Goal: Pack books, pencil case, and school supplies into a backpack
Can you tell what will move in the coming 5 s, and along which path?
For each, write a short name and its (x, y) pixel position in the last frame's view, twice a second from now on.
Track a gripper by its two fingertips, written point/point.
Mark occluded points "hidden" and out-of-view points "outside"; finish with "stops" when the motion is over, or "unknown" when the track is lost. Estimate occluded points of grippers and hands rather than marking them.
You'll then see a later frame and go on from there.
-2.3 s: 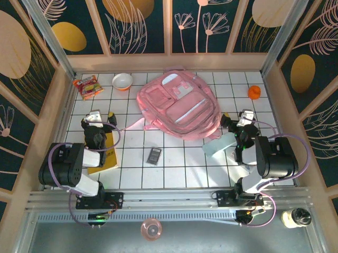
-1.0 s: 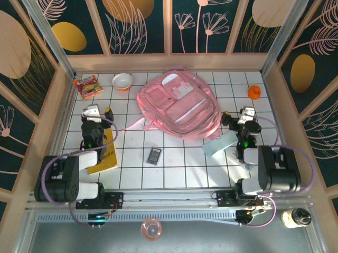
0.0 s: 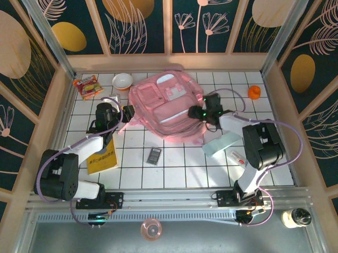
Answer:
pink backpack: (167, 106) (163, 109) (158, 112) (154, 115) (153, 114) (155, 115) (157, 115) (157, 116) (157, 113) (157, 110) (156, 109)
robot's left gripper: (123, 106)/(131, 105) (125, 108)/(133, 108) (150, 112)/(155, 121) (158, 122)/(161, 134) (158, 123)/(158, 123) (148, 109)/(149, 109) (148, 107)/(148, 107) (148, 106)/(148, 106) (145, 100)/(145, 100) (143, 95)/(143, 95) (147, 100)/(147, 100)
robot's right gripper: (190, 113)/(202, 115) (168, 132)/(179, 134) (189, 113)/(199, 117) (189, 119)/(199, 122) (191, 119)/(202, 120) (197, 118)/(205, 111) (192, 119)/(197, 110) (194, 113)/(195, 111) (194, 111)/(194, 111) (191, 115)/(191, 115) (189, 119)/(189, 119)

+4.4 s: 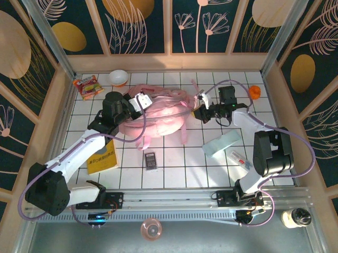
pink backpack: (157, 111) (156, 110) (156, 108) (160, 105) (160, 108) (161, 114) (167, 114) (169, 114) (167, 113) stops
robot's left gripper: (144, 95)/(144, 95) (146, 99)/(146, 99) (151, 99)/(151, 100) (156, 97)/(156, 97) (159, 103)/(160, 103) (160, 109)/(160, 110) (162, 110)/(162, 110) (147, 102)/(155, 107) (158, 135)/(166, 139) (159, 133)/(167, 135) (161, 135)/(161, 135)
robot's right gripper: (192, 113)/(192, 113) (190, 118)/(190, 118) (185, 119)/(185, 119) (178, 122)/(178, 122) (173, 126)/(178, 127) (184, 116)/(190, 122) (182, 119)/(182, 119) (178, 122)/(178, 122) (173, 119)/(173, 119) (171, 117)/(171, 117) (170, 117)/(170, 117)

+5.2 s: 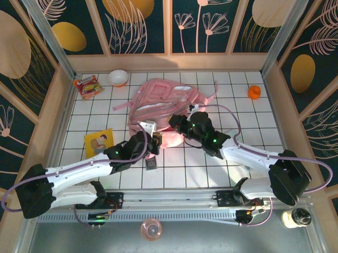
pink backpack: (165, 112) (166, 113) (171, 113) (172, 113) (177, 113) (182, 115) (182, 116) (184, 116) (186, 116) (188, 116) (189, 123)
robot's left gripper: (159, 135)/(159, 135) (157, 134)/(157, 134) (163, 137)/(163, 137) (162, 135)/(162, 135) (157, 133)/(157, 133) (161, 133)/(161, 133) (163, 134)/(163, 134) (156, 126)/(156, 126) (151, 110)/(151, 110) (151, 105)/(151, 105) (141, 107)/(148, 114)
robot's right gripper: (170, 118)/(170, 118) (178, 116)/(178, 116) (173, 123)/(177, 128) (179, 118)/(179, 118) (199, 109)/(200, 110) (204, 107)/(216, 103) (170, 133)/(175, 122) (182, 123)/(182, 123) (192, 115)/(192, 115) (191, 114)/(191, 114) (187, 118)/(187, 117)

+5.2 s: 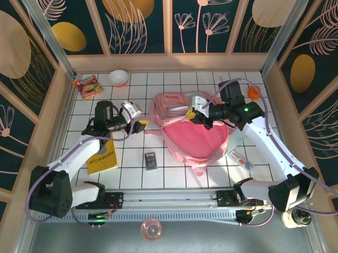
pink backpack: (190, 128) (189, 130) (189, 130) (190, 131) (192, 133) (192, 134) (191, 130) (190, 126) (189, 124) (188, 121) (190, 116)
robot's left gripper: (141, 111)/(147, 121) (150, 127)/(155, 137) (158, 126)/(160, 131) (157, 122)/(157, 123) (152, 113)/(155, 116) (150, 113)/(160, 126) (144, 115)/(157, 124) (141, 105)/(153, 115) (166, 121)/(170, 137) (164, 126)/(167, 136) (165, 123)/(169, 134)
robot's right gripper: (186, 117)/(186, 117) (185, 117)/(185, 117) (184, 117)/(184, 117) (184, 114)/(184, 114) (184, 111)/(184, 111) (183, 109)/(183, 108) (186, 98)/(186, 98) (183, 92)/(183, 92) (178, 93)/(178, 93) (185, 77)/(185, 77) (193, 66)/(193, 65)

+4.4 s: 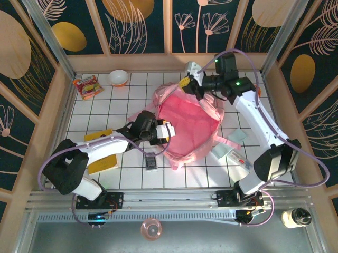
pink backpack: (188, 122) (190, 117) (191, 113) (193, 109) stops
yellow book: (101, 151) (101, 151) (101, 151) (102, 151) (106, 148) (115, 142) (117, 141) (119, 140) (124, 140) (123, 140) (126, 134)
robot's left gripper: (166, 125)/(168, 136) (165, 125)/(168, 136) (151, 109)/(161, 120) (105, 121)/(120, 117) (104, 145)/(113, 136) (119, 134)/(127, 125) (100, 129)/(108, 121) (104, 143)/(110, 137) (104, 144)/(110, 137) (108, 147)/(113, 141) (111, 137)/(115, 132)
robot's right gripper: (180, 85)/(180, 85) (196, 63)/(196, 63) (183, 95)/(183, 95) (168, 108)/(174, 100) (152, 121)/(158, 120) (148, 125)/(155, 126) (135, 136)/(141, 137) (130, 139)/(136, 140) (138, 137)/(144, 138) (137, 140)/(138, 140) (140, 139)/(140, 139)

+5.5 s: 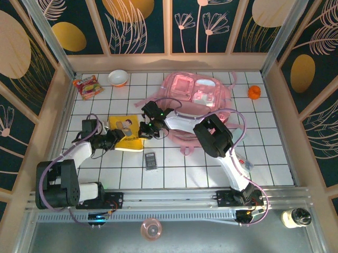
yellow book: (126, 133) (123, 113) (153, 98) (163, 98) (167, 97) (172, 104) (177, 112) (180, 118) (181, 124) (181, 129) (187, 127)
robot's left gripper: (121, 140)/(124, 135) (115, 122)/(117, 120) (146, 106)/(147, 106) (155, 106)/(156, 107) (160, 106)/(160, 106) (162, 104)/(162, 105) (155, 99)/(161, 105) (150, 105)/(156, 118) (160, 118)/(163, 130) (165, 129)/(166, 131) (173, 123)/(173, 126)
robot's right gripper: (140, 138)/(140, 138) (149, 124)/(153, 125) (177, 104)/(182, 103) (176, 110)/(183, 105) (175, 108)/(181, 104) (175, 113)/(176, 108) (185, 117)/(186, 115) (193, 130)/(194, 127) (186, 133)/(186, 131) (201, 124)/(208, 113) (204, 134)/(211, 120)

